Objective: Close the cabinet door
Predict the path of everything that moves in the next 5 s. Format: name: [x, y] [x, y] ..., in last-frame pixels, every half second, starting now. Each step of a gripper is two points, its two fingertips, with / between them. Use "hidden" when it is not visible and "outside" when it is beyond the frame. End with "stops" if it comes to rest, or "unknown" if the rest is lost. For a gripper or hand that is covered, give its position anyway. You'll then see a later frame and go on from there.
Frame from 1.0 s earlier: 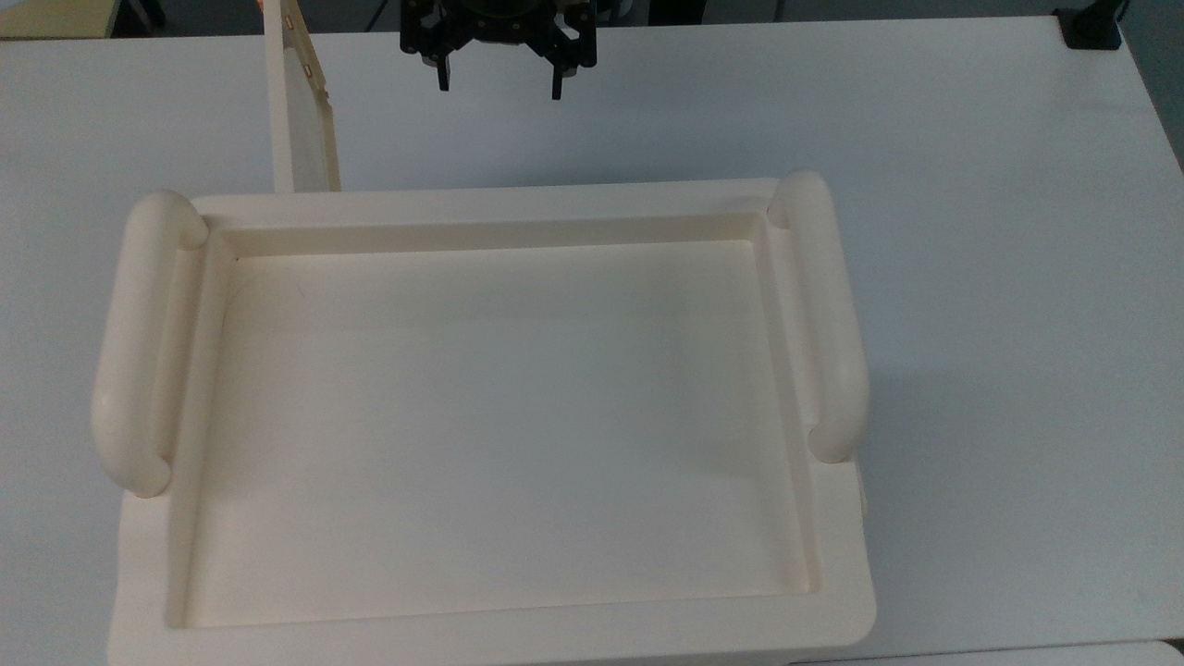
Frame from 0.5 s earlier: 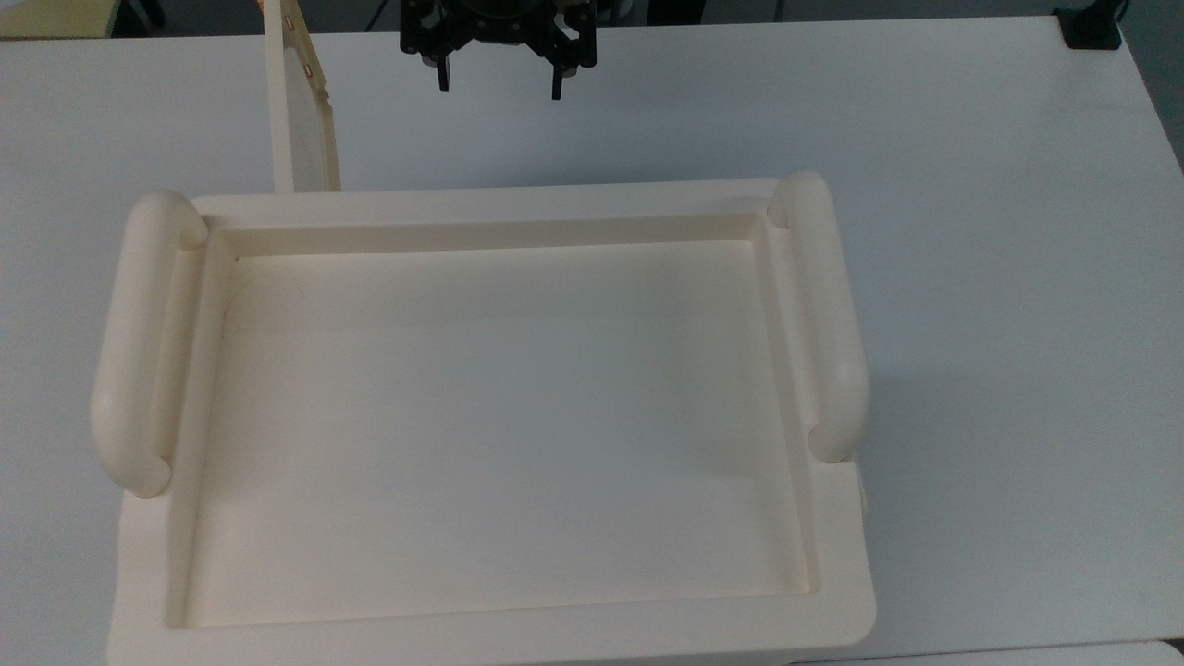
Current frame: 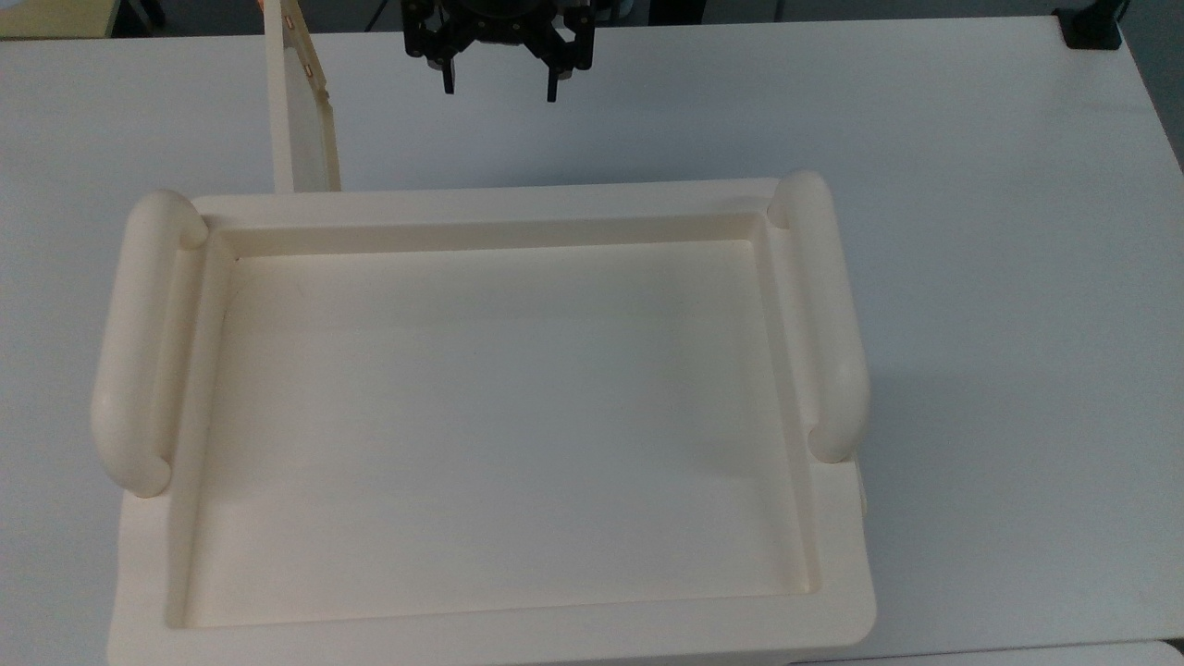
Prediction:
cream cabinet door: [307, 144] [307, 144] [307, 144] [307, 144] [307, 144] [307, 144] [373, 152] [464, 198] [512, 253] hidden hidden
gripper: [452, 88]/[548, 97] [495, 101]/[506, 102] [492, 79]/[494, 79] outside outside [172, 3]/[173, 3] [304, 45]/[306, 45] [464, 112]/[465, 112] [494, 207]/[495, 207] [489, 234]/[491, 234] [482, 244]/[483, 244]

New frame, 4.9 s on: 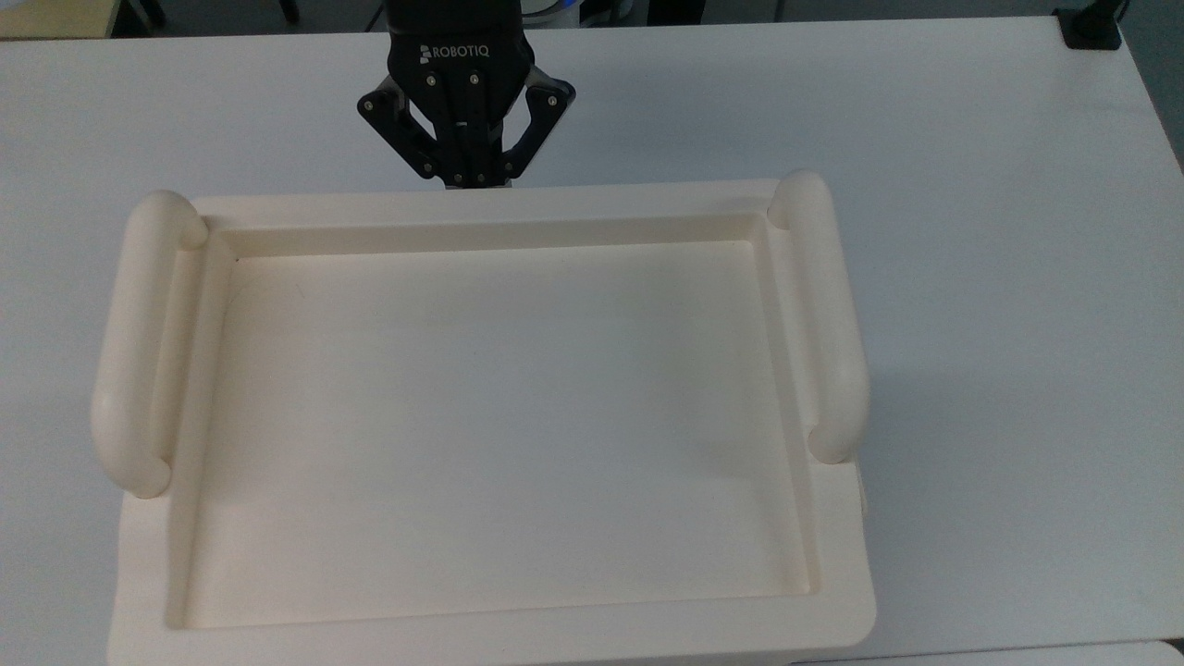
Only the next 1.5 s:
gripper: [482, 244]/[483, 244] [472, 251]/[473, 251] [521, 176]/[522, 176] [509, 87]/[526, 88]

